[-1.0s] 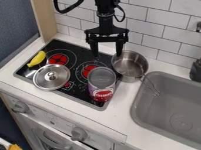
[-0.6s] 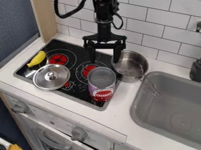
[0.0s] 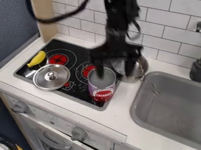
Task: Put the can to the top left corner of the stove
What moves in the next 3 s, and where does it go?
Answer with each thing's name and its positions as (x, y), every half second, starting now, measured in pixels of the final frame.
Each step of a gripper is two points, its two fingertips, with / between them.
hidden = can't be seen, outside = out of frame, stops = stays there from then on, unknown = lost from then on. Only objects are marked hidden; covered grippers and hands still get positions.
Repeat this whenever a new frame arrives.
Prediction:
cherries can: (101, 84) (101, 84) (97, 80) (94, 77) (88, 70) (75, 61) (63, 50)
silver pot lid: (51, 77) (51, 77) (51, 77) (51, 77) (51, 77) (46, 78) (43, 79)
black robot gripper: (101, 78)/(128, 76) (102, 105)/(130, 101) (96, 98)/(122, 94) (90, 92)/(115, 86) (83, 84)/(106, 77) (71, 73)/(91, 65) (62, 64)/(80, 55)

